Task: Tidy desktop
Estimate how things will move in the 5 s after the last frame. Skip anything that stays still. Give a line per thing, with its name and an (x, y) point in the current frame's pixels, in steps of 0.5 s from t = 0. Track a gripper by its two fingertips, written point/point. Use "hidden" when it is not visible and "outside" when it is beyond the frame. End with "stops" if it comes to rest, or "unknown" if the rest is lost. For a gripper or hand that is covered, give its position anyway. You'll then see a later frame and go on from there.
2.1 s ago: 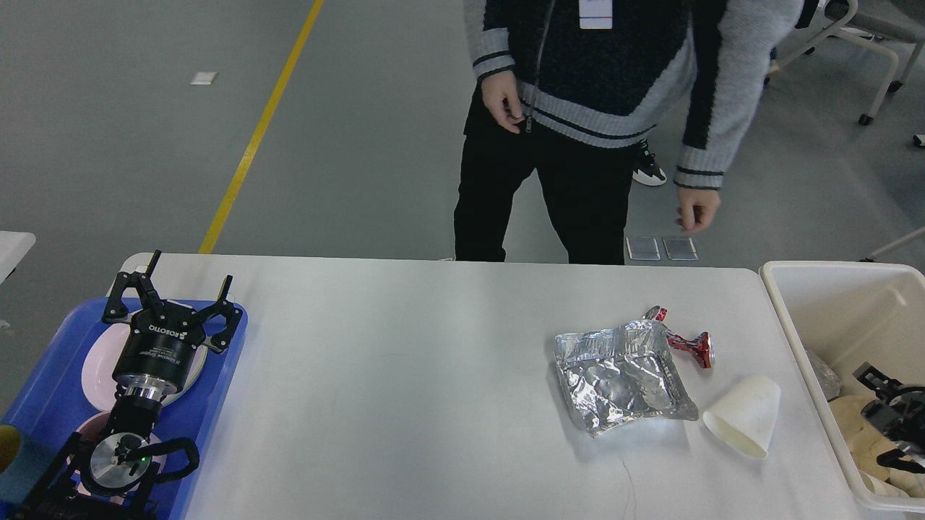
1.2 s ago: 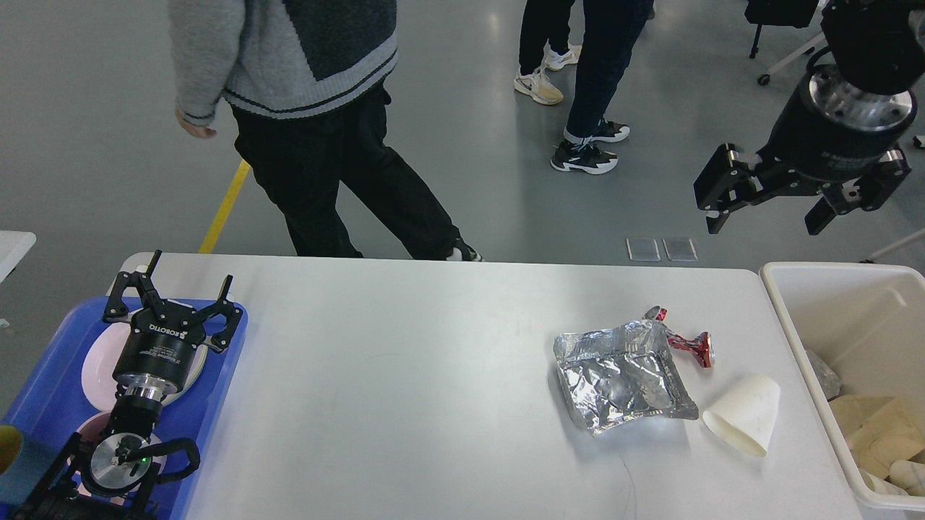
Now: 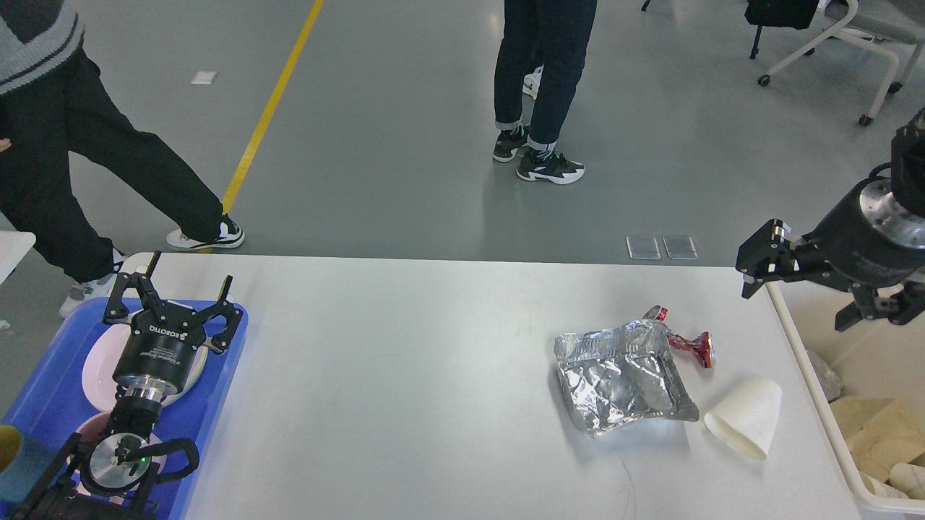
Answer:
white paper cup: (744, 416) (744, 416) (744, 416) (747, 421) (749, 428) (751, 424) (781, 397) (822, 324) (844, 317) (892, 336) (920, 377)
robot's right gripper: (741, 288)/(830, 311) (756, 344)/(819, 386) (729, 375)/(781, 415) (732, 390)/(783, 431) (725, 408)/(773, 446) (740, 419)/(742, 421) (775, 394)/(775, 394) (803, 308)/(803, 308) (813, 308)/(813, 308) (919, 283)/(919, 283) outside

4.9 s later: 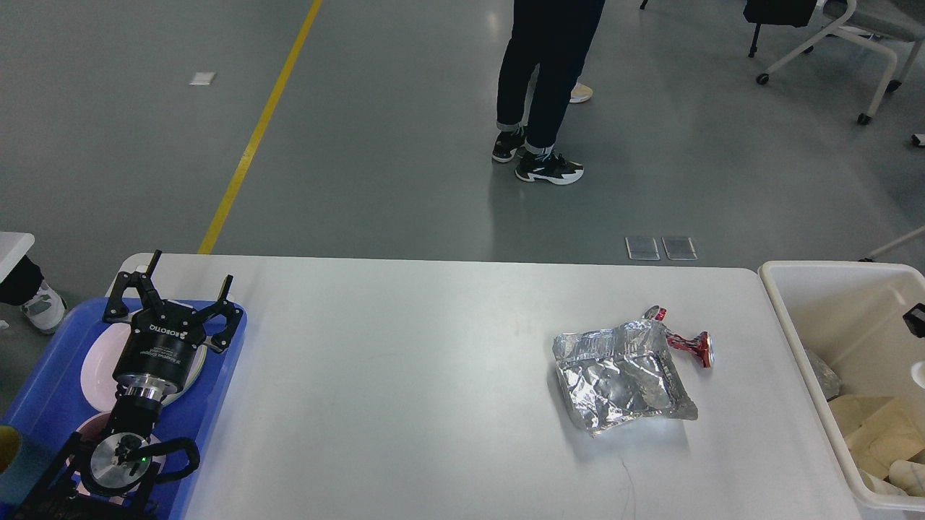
white paper cup: (921, 373) (918, 391) hidden (864, 458) stops
robot's right gripper: outside (907, 413)/(907, 413) (893, 388)/outside (912, 382)/outside outside (877, 280)/outside (761, 208)/(841, 216) (681, 279)/(773, 276) (660, 300)/(752, 302) (672, 328)/(746, 329) (640, 363)/(695, 358)

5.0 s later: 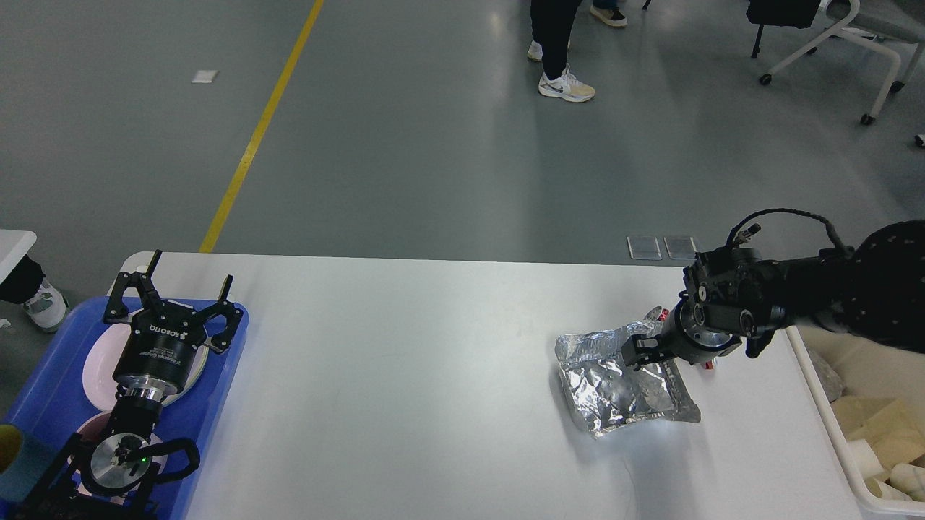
crumpled aluminium foil tray: (623, 377) (624, 377) (635, 378) (646, 379) (638, 375) (619, 308) (655, 283) (764, 238) (866, 268) (873, 317) (876, 347)
robot's right gripper: (638, 365)/(691, 359) (656, 374)/(705, 365) (689, 378)/(690, 378) (700, 384)/(700, 384) (689, 397)/(689, 397) (679, 337)/(679, 337) (727, 322)/(727, 322) (826, 293)/(826, 293) (914, 328)/(914, 328) outside outside

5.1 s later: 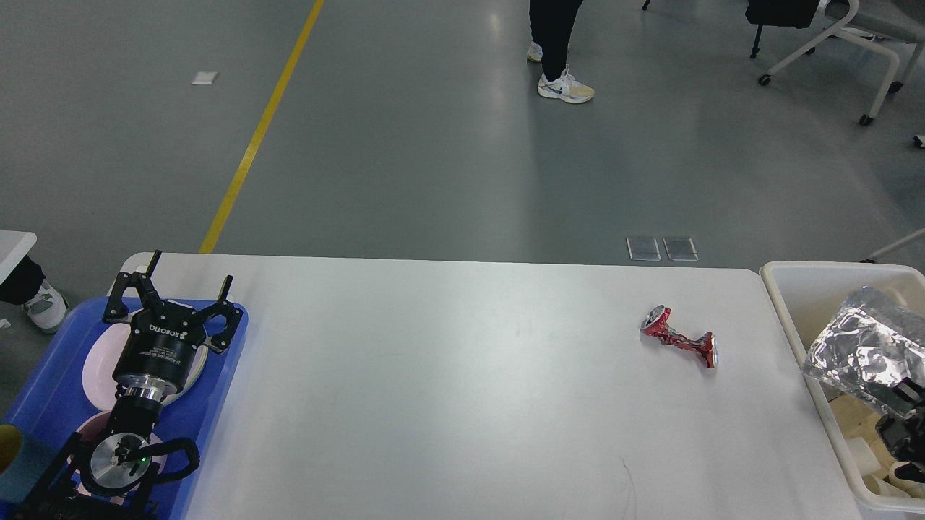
crumpled aluminium foil tray: (876, 351) (895, 380) (881, 402) (873, 422) (859, 406) (839, 397) (838, 399) (838, 399) (838, 399) (838, 399) hidden
robot's right gripper: outside outside outside (816, 176)/(880, 203) (698, 203)/(778, 194) (703, 317)/(792, 293) (674, 268)/(755, 268) (653, 312)/(707, 293) (686, 304)/(742, 313) (702, 326)/(754, 344) (693, 330)/(740, 350)

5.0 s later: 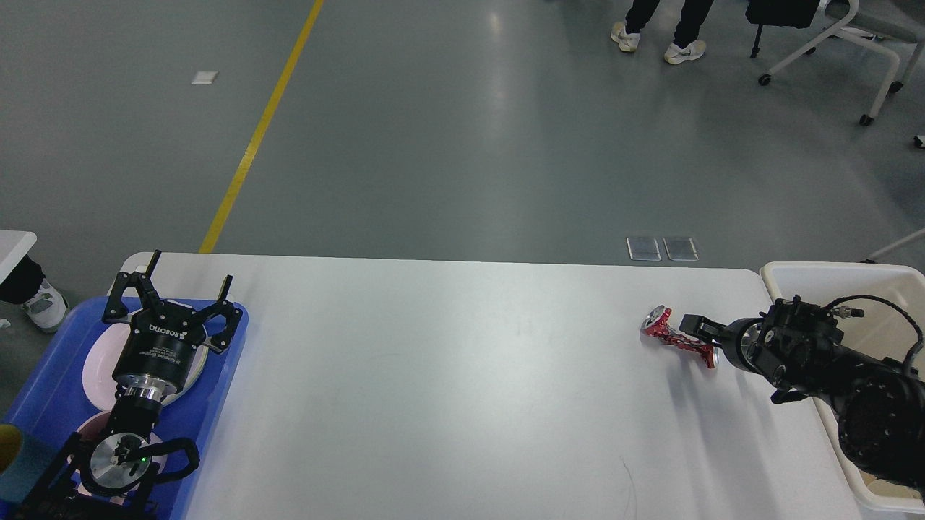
crushed red can: (681, 338) (689, 338) (691, 333) (687, 323) (684, 303) (744, 289) (887, 265) (900, 336) (870, 394) hidden (899, 471)
robot's right gripper: (693, 330)/(740, 350) (711, 345)/(715, 347) (716, 352)/(716, 352) (722, 323)/(722, 323) (723, 305)/(723, 305) (777, 301)/(777, 301) outside outside (873, 407)/outside (913, 383)/outside outside/(913, 289)

